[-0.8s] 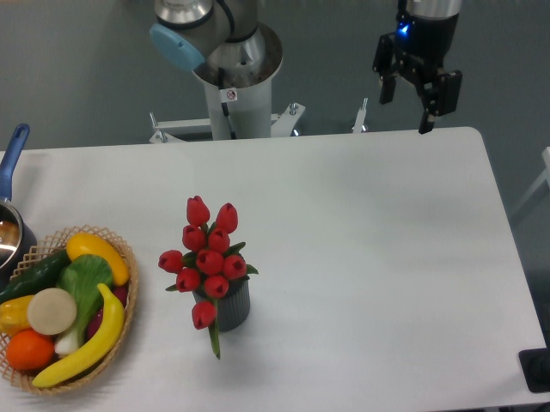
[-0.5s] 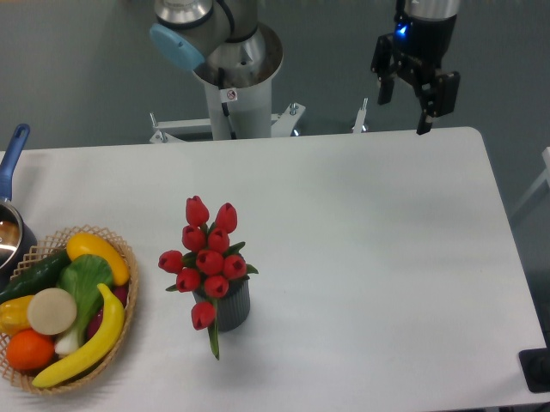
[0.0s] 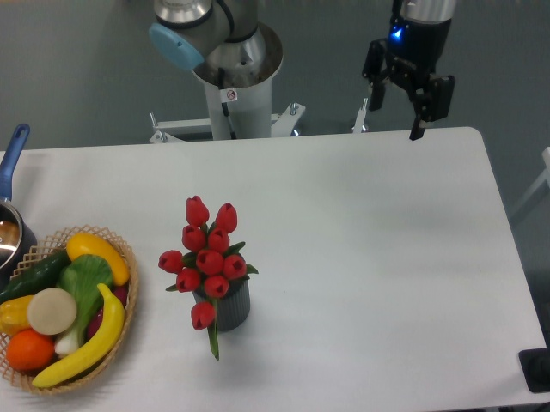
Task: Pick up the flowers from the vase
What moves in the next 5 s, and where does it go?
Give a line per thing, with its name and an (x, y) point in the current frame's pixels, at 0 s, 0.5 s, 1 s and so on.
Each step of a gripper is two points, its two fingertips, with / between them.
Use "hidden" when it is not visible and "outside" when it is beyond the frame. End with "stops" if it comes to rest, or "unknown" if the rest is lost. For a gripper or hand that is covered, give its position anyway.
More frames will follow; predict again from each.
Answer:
gripper: (415, 135)/(378, 108) (398, 153)/(349, 130) (378, 182)/(322, 163) (347, 213)/(295, 190) (338, 226)/(291, 200) (315, 241)/(269, 210) (303, 245)/(259, 212) (281, 248)/(240, 214) (257, 255)/(219, 218) (244, 266)/(209, 227) (241, 274)/(207, 235)

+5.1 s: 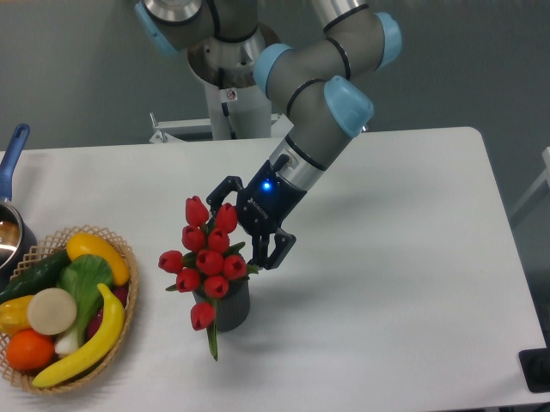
red tulip bouquet: (209, 262) (209, 262) (209, 262) (198, 257) (198, 263) (203, 256) (208, 241) (223, 224) (246, 206) (268, 183) (304, 171)
gripper: (241, 275)/(207, 235) (236, 282)/(204, 242) (228, 286)/(196, 245) (220, 283)/(197, 254) (213, 278)/(200, 260) (217, 275)/(204, 259) (219, 260)/(203, 243) (226, 247)/(207, 230) (240, 237)/(218, 219) (249, 216)/(226, 198) (286, 205)/(260, 187)

